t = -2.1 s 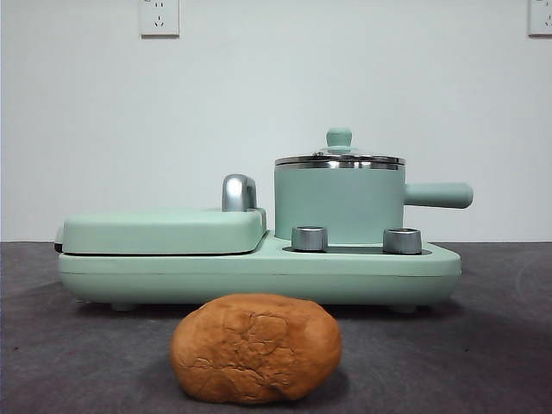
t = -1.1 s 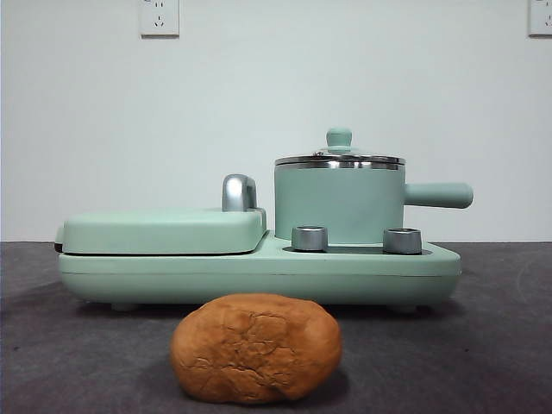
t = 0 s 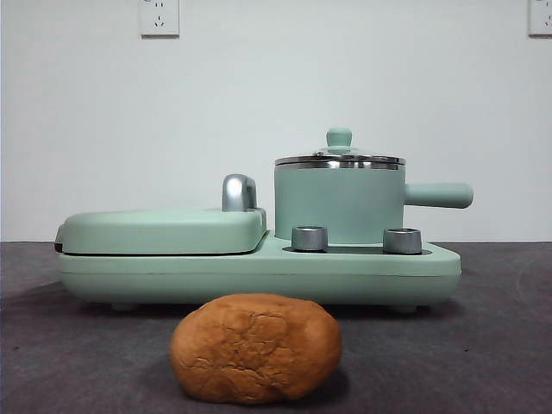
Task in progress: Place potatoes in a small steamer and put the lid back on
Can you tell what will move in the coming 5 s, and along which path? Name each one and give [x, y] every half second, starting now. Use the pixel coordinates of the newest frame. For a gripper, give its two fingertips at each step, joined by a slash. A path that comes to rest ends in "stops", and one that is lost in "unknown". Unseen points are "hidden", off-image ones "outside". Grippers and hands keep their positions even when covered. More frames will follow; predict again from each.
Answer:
glass lid with green knob: [340, 154] [340, 154] [340, 154] [340, 154] [340, 154] [340, 154] [340, 154] [340, 154] [340, 154] [340, 154] [338, 142]
left gripper: outside outside outside [213, 36]/[237, 13] [265, 84]/[290, 70] [311, 107]/[336, 98] [330, 128]/[354, 120] [335, 141]/[357, 135] [336, 140]/[356, 135] [342, 139]/[353, 135] [340, 127]/[350, 123]

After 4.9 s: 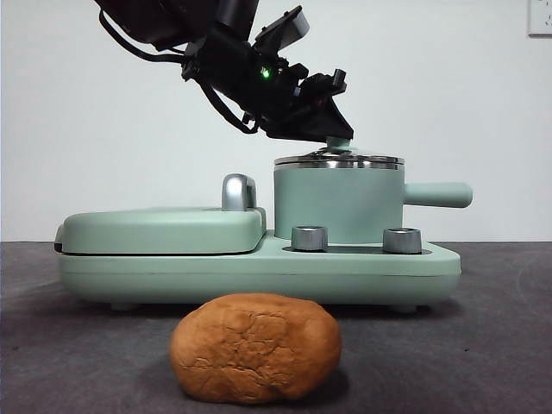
brown potato: [256, 348] [256, 348] [256, 348] [256, 348] [256, 348] [256, 348] [256, 349] [255, 351] [345, 189] [383, 78] [373, 65]
glass lid with green knob: [340, 154] [326, 100] [281, 63] [227, 49] [191, 28] [173, 24] stops
left gripper: [342, 139]/[352, 135] [328, 82]/[338, 77] [284, 44]/[296, 37] [230, 29]/[243, 22] [195, 6]/[209, 0] [179, 0]/[193, 0] stops
right gripper: outside outside outside [417, 37]/[432, 55] [340, 120]/[357, 132] [272, 193]/[296, 192] [263, 305]/[290, 284] [260, 353]/[286, 332] [339, 186]/[372, 178] [372, 71]/[405, 71] [362, 58]/[392, 60]

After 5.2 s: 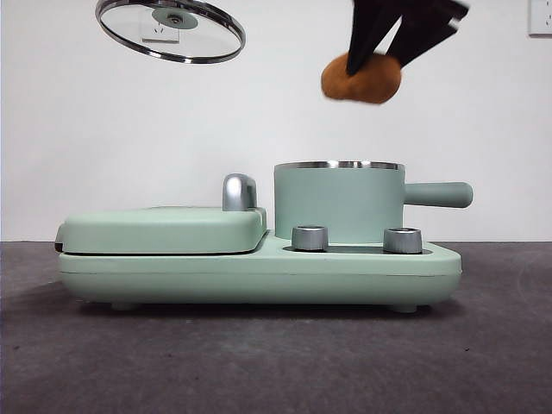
brown potato: [361, 78] [343, 136] [338, 176] hidden hidden hidden hidden hidden hidden hidden hidden
glass lid with green knob: [172, 26] [172, 26] [171, 27] [175, 27] [202, 17] [247, 19] [296, 55] [319, 99] [328, 129] [336, 144] [345, 150]
left gripper: [178, 1]/[191, 0] [178, 1]/[191, 0] [177, 1]/[191, 0] [176, 3]/[190, 0] outside outside [299, 35]/[311, 28] [322, 81]/[333, 74] [330, 113]/[341, 107] [338, 128]/[349, 123] [347, 136]/[357, 130]
right gripper: [351, 72]/[380, 75] [334, 134]/[359, 134] [333, 176]/[355, 176] [335, 147]/[364, 149] [373, 15]/[404, 24] [413, 3]/[445, 13] outside outside outside outside outside

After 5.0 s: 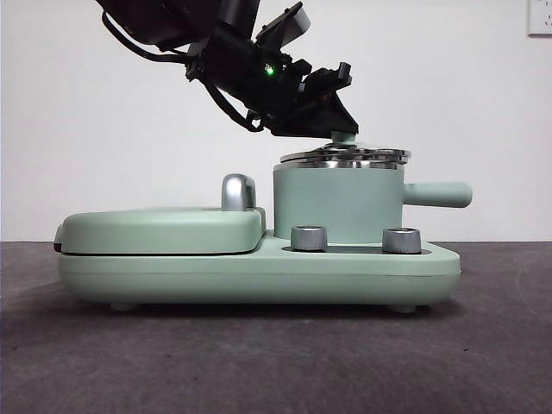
left gripper: [347, 136]/[357, 130] [345, 137]/[355, 132] [344, 138]/[354, 132] [342, 133]/[353, 127] [342, 137]/[352, 132] [343, 140]/[354, 135] [343, 142]/[353, 137] [342, 142]/[352, 137] [342, 142]/[352, 137] [328, 141]/[353, 136] [294, 102]/[323, 92]

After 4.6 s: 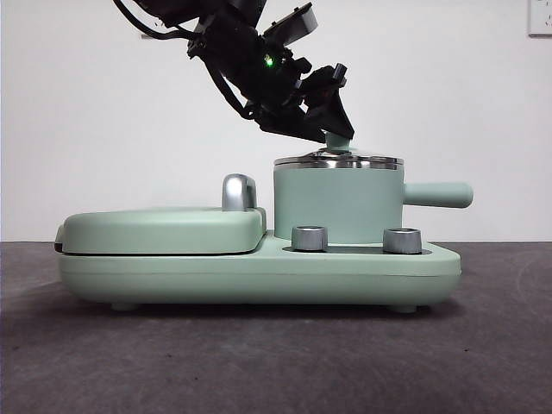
left gripper: [325, 141]/[353, 136] [289, 96]/[318, 84] [253, 51]/[282, 33] [207, 28]/[238, 10] [134, 27]/[169, 5] [45, 28]/[72, 8] [14, 10]/[25, 3] outside outside outside outside

